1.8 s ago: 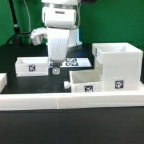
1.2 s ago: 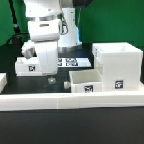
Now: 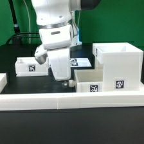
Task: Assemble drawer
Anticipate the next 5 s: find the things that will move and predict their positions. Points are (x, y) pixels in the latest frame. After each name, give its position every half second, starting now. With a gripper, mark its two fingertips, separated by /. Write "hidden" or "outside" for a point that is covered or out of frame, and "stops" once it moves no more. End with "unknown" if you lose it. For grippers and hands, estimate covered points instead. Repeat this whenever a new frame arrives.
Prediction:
white drawer with knob: (92, 82) (105, 82) (111, 81) stops
gripper: (65, 86)/(65, 76) (78, 85)/(77, 74) (85, 85)/(85, 74) (72, 83)/(74, 73) (63, 71)/(66, 63) (60, 68)/(64, 60) (48, 62)/(56, 56) (46, 63)/(59, 57) (39, 59)/(57, 55) (39, 58)/(58, 55) (38, 64)/(57, 62)

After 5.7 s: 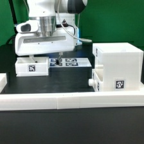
white drawer with knob: (32, 66) (32, 66) (33, 66) (35, 67) (41, 65) (47, 64) (53, 64) (58, 64) (62, 64) (67, 65) (71, 64)
gripper: (37, 66)/(55, 65) (39, 68)/(57, 66) (45, 67)/(51, 67) (47, 67)/(49, 67) (53, 64)/(55, 64) (56, 62)/(57, 62) (56, 60)/(57, 60) (55, 60)/(55, 60) (57, 61)/(57, 61) (58, 62)/(58, 61) (64, 62)/(64, 61)

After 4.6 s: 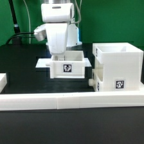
white drawer with knob: (67, 65) (72, 64) (80, 66) (80, 67) (80, 68) (83, 68) (83, 68) (85, 68) (89, 69) (91, 69) (91, 69)
gripper: (59, 62)/(60, 61) (64, 62)/(64, 61) (71, 64)/(70, 63) (70, 65)/(70, 65) (71, 66)/(71, 65) (73, 66)/(73, 65) (73, 66)/(73, 66) (73, 66)/(73, 66) (77, 67)/(77, 66) (79, 67)/(79, 66) (82, 63)/(78, 57)

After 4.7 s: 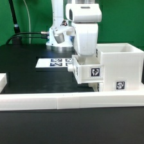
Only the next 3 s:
white drawer with knob: (91, 69) (91, 69) (91, 69) (91, 69) (93, 69) (101, 69) (112, 69)
gripper: (80, 66)/(79, 64) (80, 58)/(76, 52) (58, 53)/(55, 47) (55, 64)/(51, 56) (57, 70)/(55, 61) (73, 70)/(72, 60) (86, 69)/(85, 59)

